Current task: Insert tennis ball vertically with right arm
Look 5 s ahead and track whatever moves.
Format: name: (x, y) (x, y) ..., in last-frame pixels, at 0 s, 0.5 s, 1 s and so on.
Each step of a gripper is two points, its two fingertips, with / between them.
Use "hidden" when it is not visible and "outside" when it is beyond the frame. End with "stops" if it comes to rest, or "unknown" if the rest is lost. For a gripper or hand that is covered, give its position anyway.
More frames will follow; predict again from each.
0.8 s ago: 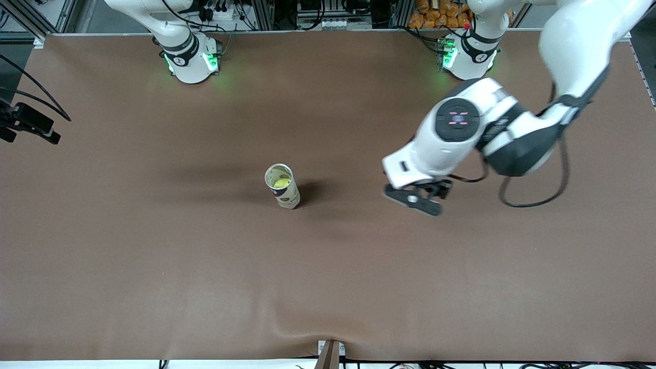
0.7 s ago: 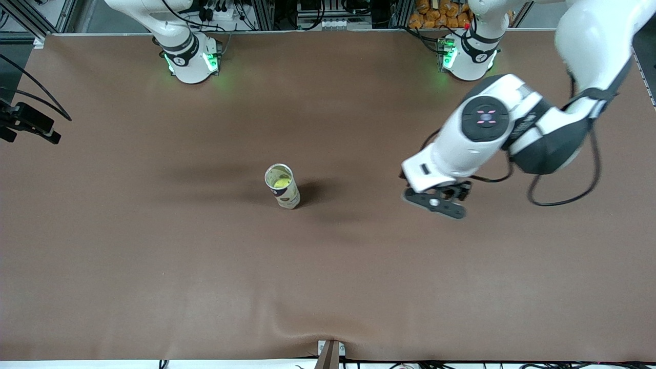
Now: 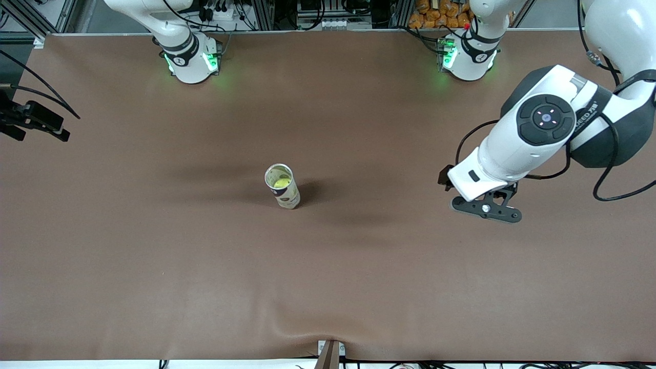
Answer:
robot's left gripper: (448, 188)/(486, 196) (457, 187)/(495, 194) (465, 186)/(506, 187) (477, 183)/(518, 181) (506, 173)/(548, 171) (535, 163)/(579, 164) (546, 147)/(590, 149) (551, 136)/(594, 138) (542, 136)/(584, 140) (542, 126)/(583, 129) (538, 129)/(580, 130)
robot's right gripper: (25, 137)/(67, 138) (20, 132)/(61, 133) (7, 130)/(49, 132) (3, 130)/(46, 132) stops

